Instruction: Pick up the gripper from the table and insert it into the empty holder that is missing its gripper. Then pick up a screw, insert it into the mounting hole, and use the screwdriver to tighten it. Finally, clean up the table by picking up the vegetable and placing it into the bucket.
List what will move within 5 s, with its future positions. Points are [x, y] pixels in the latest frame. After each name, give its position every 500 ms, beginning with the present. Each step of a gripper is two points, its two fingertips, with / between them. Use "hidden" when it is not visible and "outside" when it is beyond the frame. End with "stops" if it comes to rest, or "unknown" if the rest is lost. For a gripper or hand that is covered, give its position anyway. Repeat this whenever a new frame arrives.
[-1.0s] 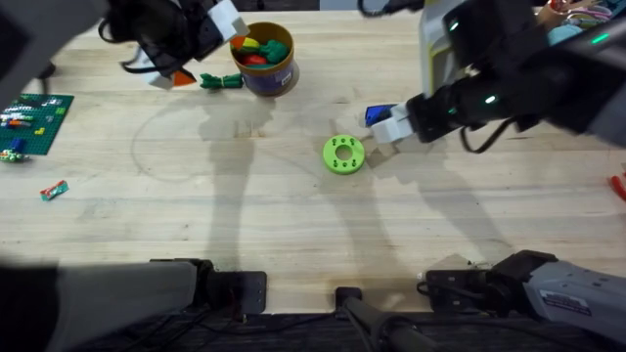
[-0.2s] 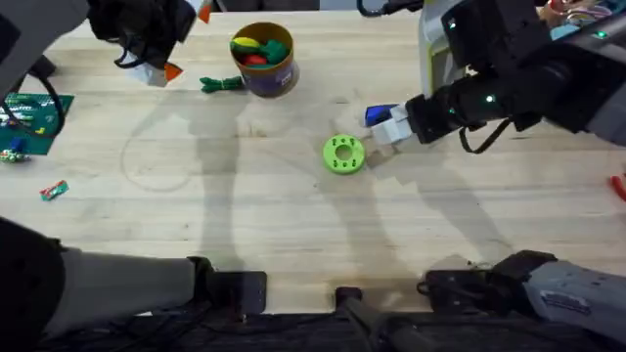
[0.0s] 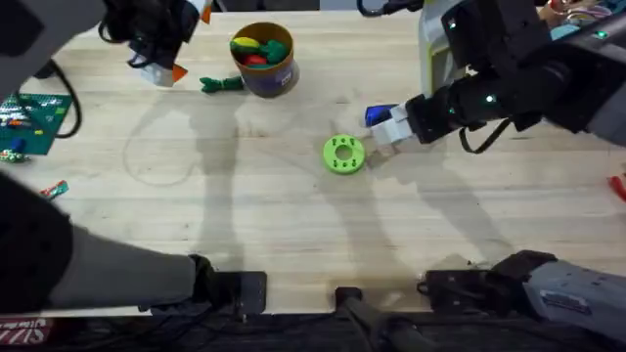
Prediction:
dark green toy asparagus bundle: [222, 84] [222, 84] [222, 84] [218, 92] [202, 59] [218, 49] [243, 47] [267, 45] stops
robot's left gripper: [186, 68]/[204, 23] [202, 85]/[216, 46] [208, 102]/[223, 72] [213, 92]/[214, 90] [194, 55]/[194, 54] [237, 2]/[237, 2] [229, 25]/outside [163, 43]/[234, 41] [148, 61]/[228, 81] stops
robot's right gripper: [384, 130]/[426, 110] [384, 129]/[426, 110] [383, 129]/[426, 109] [382, 126]/[425, 107] [382, 126]/[425, 106] [382, 126]/[425, 106] [383, 127]/[426, 108] [433, 112]/[491, 87] [454, 131]/[515, 107] stops

